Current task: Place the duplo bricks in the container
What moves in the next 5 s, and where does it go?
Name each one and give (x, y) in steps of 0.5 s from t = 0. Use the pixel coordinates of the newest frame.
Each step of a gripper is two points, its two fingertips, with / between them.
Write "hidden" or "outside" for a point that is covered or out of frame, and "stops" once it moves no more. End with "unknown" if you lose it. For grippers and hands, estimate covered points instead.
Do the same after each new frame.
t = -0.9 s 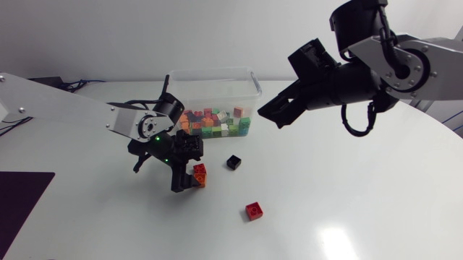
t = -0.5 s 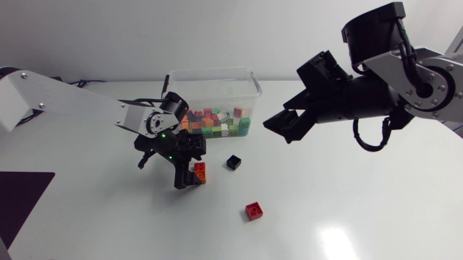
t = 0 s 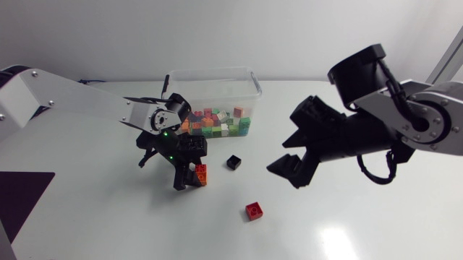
red and orange brick stack: (200, 175) (200, 153) (195, 107) (194, 68) (196, 59) (199, 70) (203, 113) stops
red duplo brick: (254, 211) (254, 211) (254, 211) (254, 210) (254, 179) (244, 125) (232, 83) (229, 99) (231, 112) (237, 117) (237, 117)
robot's left gripper: (201, 170)/(199, 189) (200, 147)/(198, 170) (194, 102)/(197, 127) (191, 65)/(201, 85) (190, 59)/(202, 70) (186, 59)/(204, 70) (148, 42)/(172, 52) (129, 59)/(156, 72) (107, 74)/(137, 87) (98, 95)/(128, 113) (99, 114)/(128, 133)
robot's right gripper: (266, 175)/(283, 151) (271, 223)/(271, 188) (260, 230)/(255, 200) (255, 223)/(252, 211) (253, 192)/(252, 181) (240, 132)/(242, 122) (223, 84)/(228, 77) (209, 78)/(217, 71) (216, 82)/(237, 71) (225, 131)/(245, 116) (228, 166)/(244, 151)

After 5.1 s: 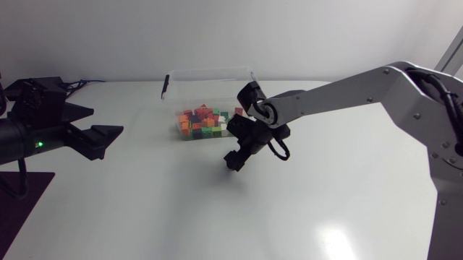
black duplo brick: (234, 162) (232, 163) (232, 131) (214, 59) (203, 76) (240, 114) stops
robot's left gripper: (96, 115)/(126, 134) (94, 118)/(124, 137) (89, 125)/(121, 145) (83, 133)/(117, 152) (76, 136)/(112, 153) (62, 139)/(102, 155) (56, 143)/(97, 156) (50, 145)/(93, 157) (50, 148)/(93, 159) (52, 152)/(94, 160) (58, 159)/(98, 162)
robot's right gripper: (228, 171)/(243, 155) (229, 170)/(239, 160) (229, 136)/(235, 130) (213, 67)/(222, 63) (206, 79)/(214, 76) (221, 76)/(244, 65) (280, 64)/(315, 49) (341, 83)/(386, 69) (376, 120)/(427, 109) (379, 141)/(429, 134) (363, 160)/(405, 158)

